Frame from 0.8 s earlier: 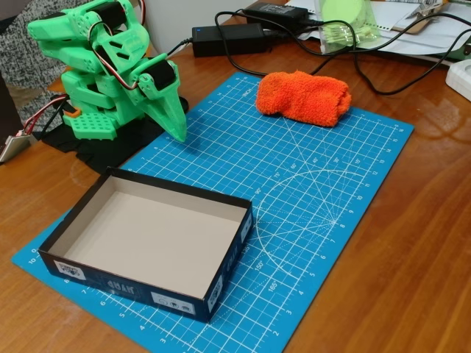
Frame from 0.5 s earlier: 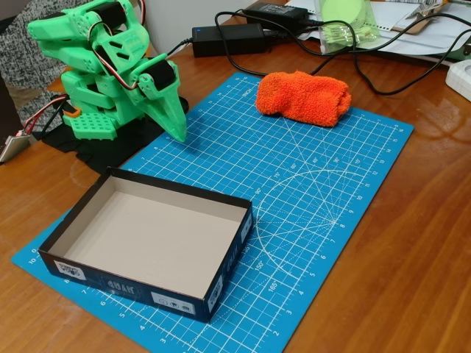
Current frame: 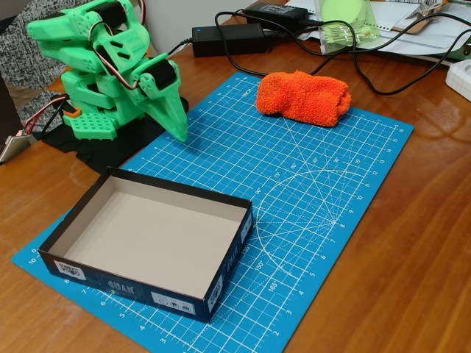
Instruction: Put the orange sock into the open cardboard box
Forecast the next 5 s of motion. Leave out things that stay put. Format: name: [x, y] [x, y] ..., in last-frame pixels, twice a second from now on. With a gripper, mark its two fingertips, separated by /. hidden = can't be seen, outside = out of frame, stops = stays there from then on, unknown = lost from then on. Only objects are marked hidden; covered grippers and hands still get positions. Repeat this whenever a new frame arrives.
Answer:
orange sock: [303, 98] [303, 98] [303, 98] [303, 98] [301, 101] [210, 113] [156, 182] [151, 220] [166, 227] [169, 233] [169, 233]
gripper: [183, 138]/[183, 138] [212, 86]/[214, 85] [269, 102]/[275, 86] [320, 93]/[327, 72] [296, 112]/[302, 97] [273, 78]/[274, 77] [135, 198]/[137, 198] [137, 226]/[139, 225] [151, 206]/[178, 198] [189, 89]/[194, 83] [183, 137]/[189, 134]

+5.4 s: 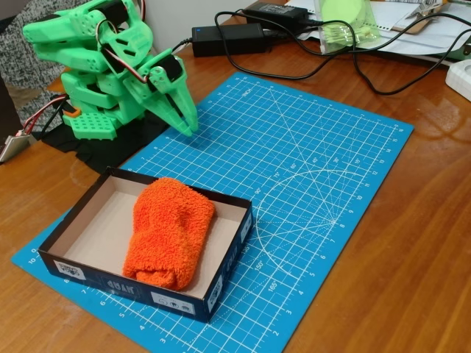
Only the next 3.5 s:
gripper: [190, 133]/[193, 132] [175, 151]/[175, 151] [188, 146]/[188, 146] [187, 147]/[187, 147] stops

